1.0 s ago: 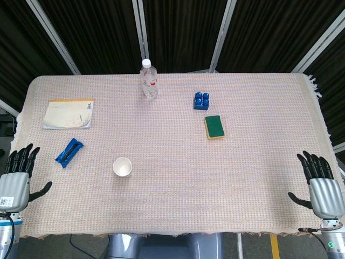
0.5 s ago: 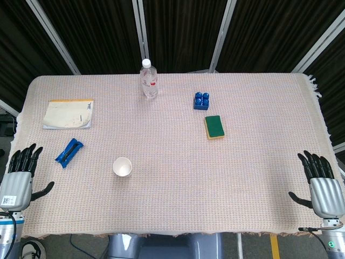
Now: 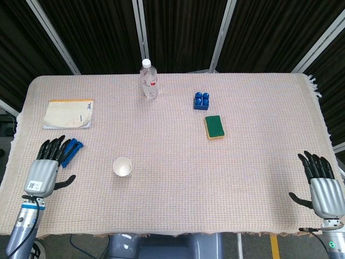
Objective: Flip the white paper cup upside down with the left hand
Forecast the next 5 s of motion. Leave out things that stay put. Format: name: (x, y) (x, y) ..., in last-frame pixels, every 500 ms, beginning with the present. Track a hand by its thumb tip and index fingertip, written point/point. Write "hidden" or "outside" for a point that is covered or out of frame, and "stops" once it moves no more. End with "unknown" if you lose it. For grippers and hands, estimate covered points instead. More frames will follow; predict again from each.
white paper cup: (122, 167) (122, 167) (123, 167) (124, 166) (127, 166) (123, 165) (113, 165) (111, 165) (111, 165) (125, 162) (136, 162)
left robot hand: (75, 176)/(70, 140) (101, 175)/(105, 145) (117, 177)/(122, 152) (122, 175)/(125, 154) (126, 175)/(127, 157) (122, 174)/(123, 154) (110, 175)/(113, 151) (111, 175)/(114, 152) (116, 173)/(117, 157) (130, 169)/(129, 154) (142, 170)/(141, 154)

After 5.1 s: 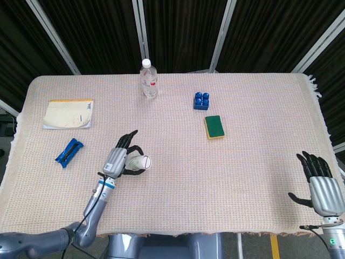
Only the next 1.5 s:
white paper cup: (138, 162) (134, 168) (129, 167) (128, 166)
left robot hand: (144, 170)/(143, 154) (139, 175)/(137, 160) (130, 177)/(128, 153) (126, 178)/(123, 143)

